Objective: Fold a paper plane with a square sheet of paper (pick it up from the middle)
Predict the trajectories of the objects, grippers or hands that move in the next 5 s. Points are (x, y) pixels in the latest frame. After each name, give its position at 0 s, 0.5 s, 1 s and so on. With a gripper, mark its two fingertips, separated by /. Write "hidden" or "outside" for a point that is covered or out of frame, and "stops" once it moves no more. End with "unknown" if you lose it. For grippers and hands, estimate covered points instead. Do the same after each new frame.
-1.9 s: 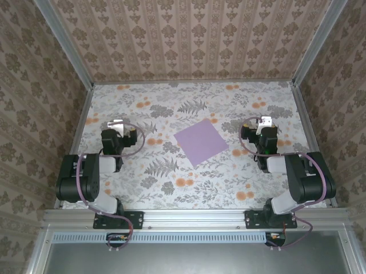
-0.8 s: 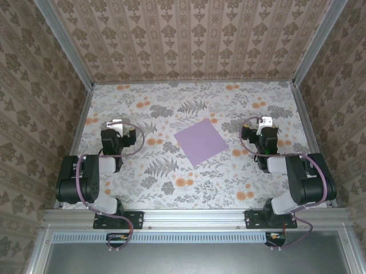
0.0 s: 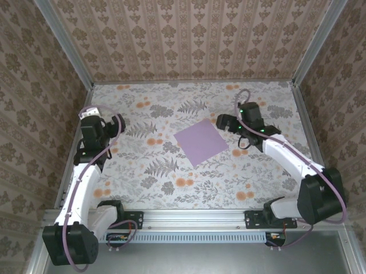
purple sheet of paper: (201, 142) (197, 144) (194, 147) stops
robot's left gripper: (96, 126)/(116, 118) (102, 129)/(122, 121) (102, 130)/(122, 122) (104, 130)/(124, 123) (106, 131)/(126, 124) (107, 131)/(127, 124) (108, 131)/(127, 124) (109, 131)/(129, 125) (116, 133)/(135, 128) (130, 139)/(146, 132) (146, 144)/(160, 137)
robot's right gripper: (220, 120)/(238, 125) (200, 145)/(216, 149) (193, 153)/(210, 157) (183, 155)/(203, 155) (180, 153)/(198, 146) (183, 157)/(200, 149) (185, 156)/(200, 149) (187, 154)/(199, 149) (184, 151)/(201, 145) (186, 149)/(202, 145) (191, 147)/(201, 145)

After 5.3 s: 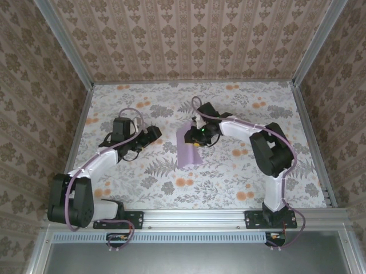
purple sheet of paper: (189, 145) (178, 135) (176, 134) (178, 137) (181, 142) (182, 151) (180, 153) (178, 153) stops
robot's left gripper: (149, 142)/(160, 134) (161, 141)/(169, 134) (166, 135)/(170, 131) (166, 135)/(168, 132) (170, 135)/(170, 135) (184, 145)/(184, 145) (182, 146)/(182, 146) (173, 148)/(173, 148) (168, 155)/(168, 155) (170, 154)/(170, 153) (163, 153)/(169, 149)
robot's right gripper: (185, 143)/(191, 144) (177, 130)/(180, 134) (177, 129)/(180, 133) (178, 130)/(181, 135) (180, 136)/(186, 143) (186, 144)/(199, 151) (189, 148)/(200, 154) (186, 149)/(196, 153) (180, 150)/(189, 153) (180, 154)/(190, 156) (182, 155)/(191, 157)

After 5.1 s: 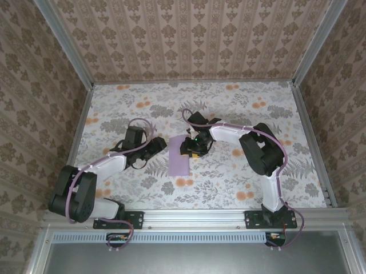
robot's left gripper: (156, 151)/(165, 145) (147, 151)/(162, 143) (152, 151)/(164, 145) (161, 149)/(168, 145) (169, 149)/(171, 148) (174, 150)/(175, 150) (174, 153)/(174, 153) (174, 149)/(174, 149) (174, 150)/(174, 150) (174, 153)/(174, 153) (173, 154)/(173, 154)

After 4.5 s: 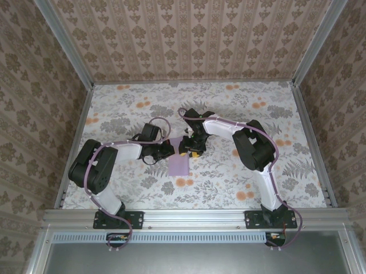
robot's right gripper: (183, 157)/(192, 158) (182, 155)/(192, 157) (185, 145)/(194, 146) (179, 153)/(180, 153) (181, 154)/(181, 154) (193, 151)/(193, 151) (180, 149)/(181, 149) (190, 144)/(191, 144) (181, 143)/(181, 143) (193, 134)/(193, 134) (186, 148)/(186, 148)

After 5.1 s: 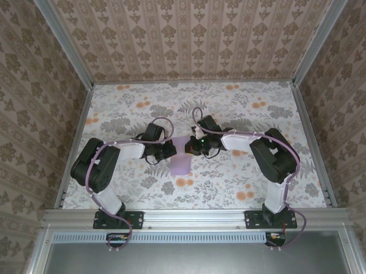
purple sheet of paper: (181, 155) (181, 155) (181, 155) (181, 155) (181, 155) (181, 156) (181, 156) (180, 156) (186, 158) (190, 161) (190, 161)
robot's left gripper: (174, 155)/(174, 155) (174, 155)/(174, 155) (174, 155)/(174, 155) (174, 155)/(174, 155) (174, 155)/(174, 155) (174, 154)/(174, 154) (175, 153)/(175, 153) (174, 153)/(174, 153) (179, 154)/(179, 154) (194, 164)/(194, 164) (197, 165)/(197, 165)
robot's right gripper: (185, 152)/(185, 152) (187, 158)/(187, 159) (185, 163)/(185, 163) (188, 169)/(188, 169) (187, 164)/(188, 164) (183, 169)/(183, 169) (191, 173)/(192, 173) (184, 148)/(185, 148) (192, 147)/(192, 147) (198, 151)/(198, 151) (199, 159)/(199, 159)

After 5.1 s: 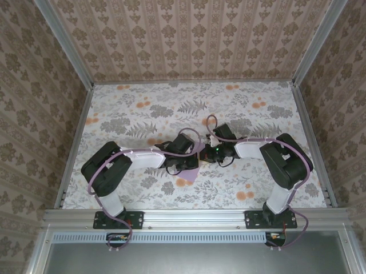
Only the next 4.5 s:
purple sheet of paper: (190, 161) (190, 161) (190, 159) (189, 157) (187, 157) (189, 156) (189, 156) (189, 156) (189, 155) (191, 153)
robot's left gripper: (196, 165)/(196, 165) (196, 166)/(196, 166) (194, 166)/(194, 166) (184, 166)/(184, 166) (183, 165)/(183, 165) (193, 164)/(193, 164) (192, 160)/(192, 160) (190, 162)/(190, 162) (178, 167)/(178, 167) (162, 160)/(162, 160)
robot's right gripper: (199, 159)/(199, 159) (199, 159)/(199, 159) (207, 145)/(208, 145) (207, 143)/(208, 143) (198, 153)/(198, 153) (204, 154)/(204, 154) (204, 154)/(204, 154) (204, 154)/(204, 154) (204, 154)/(205, 154) (207, 151)/(207, 151)

